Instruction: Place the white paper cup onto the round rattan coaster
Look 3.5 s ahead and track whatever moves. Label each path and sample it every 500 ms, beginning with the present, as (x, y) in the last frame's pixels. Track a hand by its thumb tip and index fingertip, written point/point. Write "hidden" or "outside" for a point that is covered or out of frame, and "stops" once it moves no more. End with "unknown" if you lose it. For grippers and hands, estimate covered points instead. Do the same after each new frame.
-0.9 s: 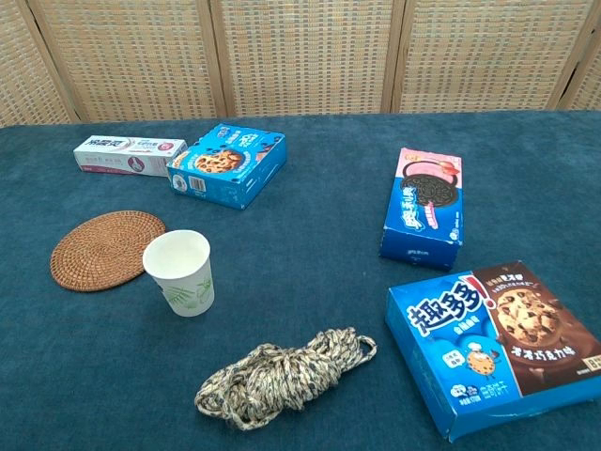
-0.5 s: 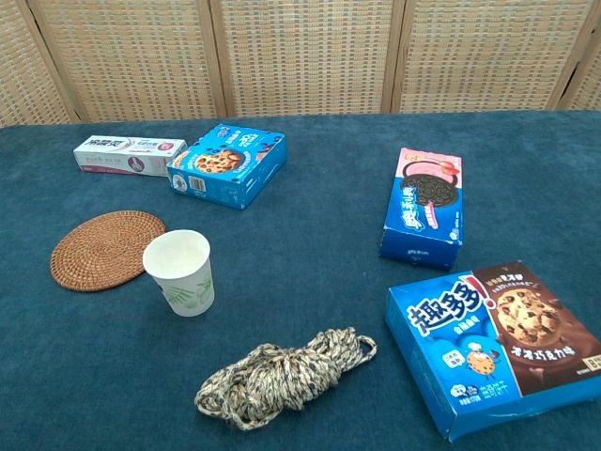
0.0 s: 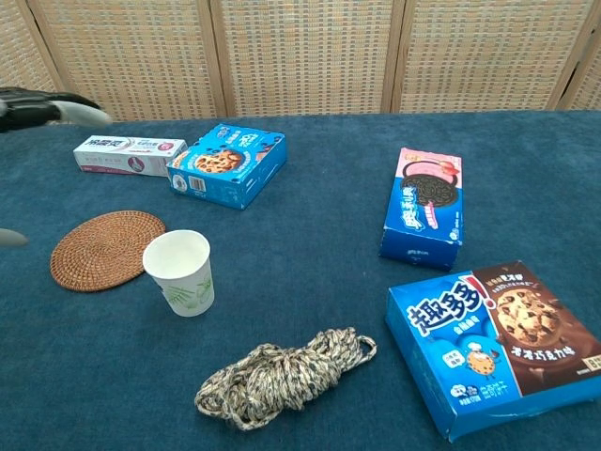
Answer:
white paper cup: (181, 272) (182, 272) (179, 274) (160, 268) (107, 238) (82, 220) (94, 219) (97, 217)
robot hand: (26, 241)/(111, 120) (146, 272)/(241, 187) (156, 287)/(241, 214) (149, 284)/(197, 242) (99, 250)/(138, 210) (74, 230)/(112, 187) (75, 224)/(127, 163) (64, 215)/(129, 135)

